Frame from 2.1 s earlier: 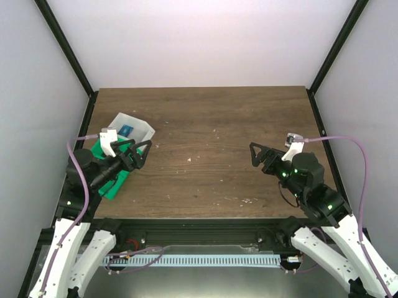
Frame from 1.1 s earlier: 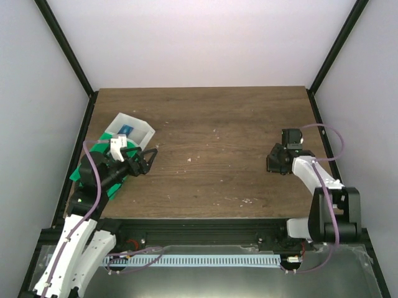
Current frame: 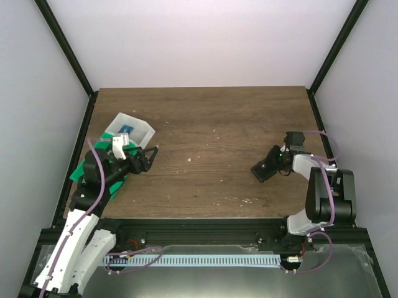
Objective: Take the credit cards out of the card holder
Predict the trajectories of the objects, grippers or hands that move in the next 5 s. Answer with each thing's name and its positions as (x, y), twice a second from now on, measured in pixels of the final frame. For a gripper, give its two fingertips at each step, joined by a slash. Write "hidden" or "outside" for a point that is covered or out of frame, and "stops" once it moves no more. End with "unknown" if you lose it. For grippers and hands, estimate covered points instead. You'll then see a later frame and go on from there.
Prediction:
black card holder: (264, 169) (255, 179) (255, 179) (255, 179) (251, 179) (242, 178) (237, 176) (233, 173) (207, 183) (196, 191) (195, 191)
robot's left gripper: (142, 148)/(158, 149) (145, 150)/(160, 151) (147, 151)/(161, 152) (147, 151)/(161, 152) (148, 151)/(161, 152) (160, 157)/(170, 158) (173, 169)/(180, 169) (174, 169)/(180, 169) (176, 173)/(182, 172) (185, 187)/(190, 186) (187, 191)/(193, 190)
robot's right gripper: (267, 156)/(272, 160) (245, 161)/(251, 164) (254, 167)/(262, 171) (256, 167)/(267, 174) (253, 174)/(264, 181) (240, 178)/(248, 183) (240, 176)/(247, 182) (239, 176)/(241, 177) (216, 183)/(216, 183) (204, 190)/(204, 190) (201, 188)/(201, 188)

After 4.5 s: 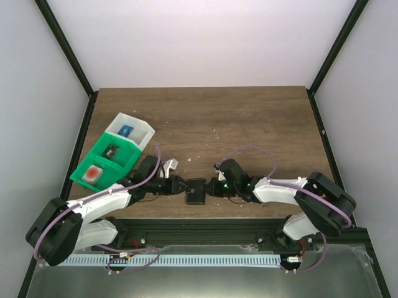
black card holder: (195, 191) (195, 191) (194, 191) (194, 191) (195, 192) (201, 193) (204, 193) (205, 192) (206, 192) (209, 192) (212, 192)
robot's right gripper: (204, 190)/(204, 190) (201, 188)/(201, 188) (199, 189)/(199, 189) (199, 189)/(199, 189) (204, 190)/(204, 190) (213, 192)/(215, 192) (201, 187)/(215, 189) (197, 191)/(212, 191) (202, 191)/(214, 191) (214, 188)/(225, 188) (224, 188)/(236, 189)

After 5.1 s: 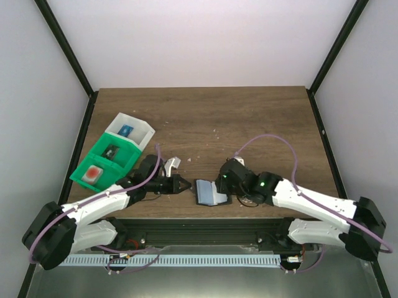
robot's left gripper: (191, 186)/(191, 186) (191, 186)/(191, 186) (190, 187)/(190, 187) (189, 186)/(189, 186) (189, 186)/(189, 186) (183, 175)/(188, 175) (190, 187)/(191, 187) (190, 191)/(195, 190) (193, 190)/(198, 189) stops
robot's right gripper: (216, 183)/(226, 184) (199, 189)/(214, 189) (201, 192)/(213, 192) (211, 192)/(221, 192) (218, 188)/(227, 188) (208, 190)/(213, 190) (208, 193)/(211, 193) (208, 194)/(208, 194) stops

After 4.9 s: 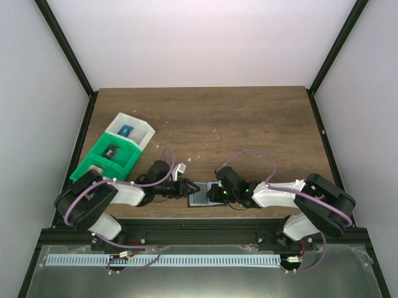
robot's left gripper: (195, 191)/(200, 190) (197, 191)/(201, 189) (203, 190)/(207, 189) (210, 191)/(215, 189) (208, 190)/(213, 188) (205, 194)/(210, 192) stops
robot's right gripper: (207, 196)/(207, 196) (207, 195)/(208, 195) (211, 191)/(213, 191) (217, 187)/(220, 187) (217, 189)/(219, 189) (219, 187)/(220, 187) (218, 190)/(221, 190) stops

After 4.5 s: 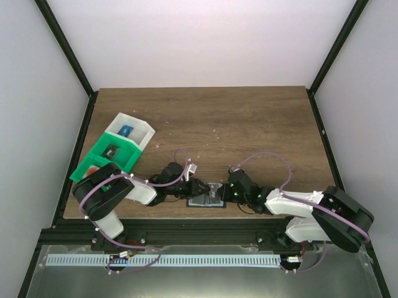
black VIP card: (214, 194) (214, 194) (213, 195) (213, 195) (213, 195) (212, 195) (207, 192) (198, 184) (194, 175) (197, 173) (200, 185)
robot's left gripper: (206, 191)/(210, 190) (205, 192)/(209, 190) (205, 194)/(209, 192) (208, 195)/(210, 194) (209, 194)/(209, 194) (208, 194)/(208, 194) (203, 192)/(203, 192) (196, 186)/(196, 186) (190, 174)/(190, 174) (193, 175)/(193, 175) (193, 179)/(196, 180)
robot's right gripper: (218, 192)/(220, 192) (218, 192)/(220, 193) (218, 197)/(220, 198) (218, 198)/(219, 198) (218, 198)/(220, 199) (219, 199)/(220, 199) (218, 197)/(218, 197) (217, 196)/(217, 196) (210, 187)/(214, 187) (203, 183)/(204, 183) (205, 195)/(205, 195)

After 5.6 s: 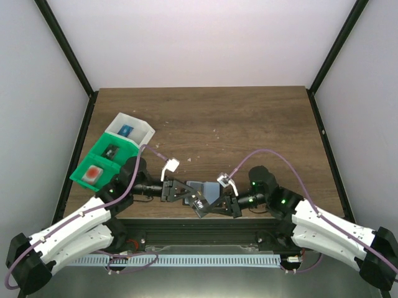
black VIP card: (200, 206) (200, 206) (197, 197) (178, 158) hidden hidden hidden hidden hidden hidden hidden
robot's left gripper: (194, 191)/(195, 193) (195, 194)/(195, 196) (195, 194)/(195, 194) (175, 151)/(175, 151) (129, 132)/(129, 132) (100, 141)/(100, 141) (103, 141)/(103, 141) (102, 141)/(102, 141) (105, 145)/(105, 145) stops
robot's right gripper: (208, 210)/(208, 210) (208, 211)/(208, 211) (207, 208)/(208, 206) (212, 189)/(219, 183) (208, 180)/(220, 171) (213, 182)/(225, 172) (217, 182)/(228, 175) (218, 182)/(231, 176) (221, 179)/(234, 174) stops

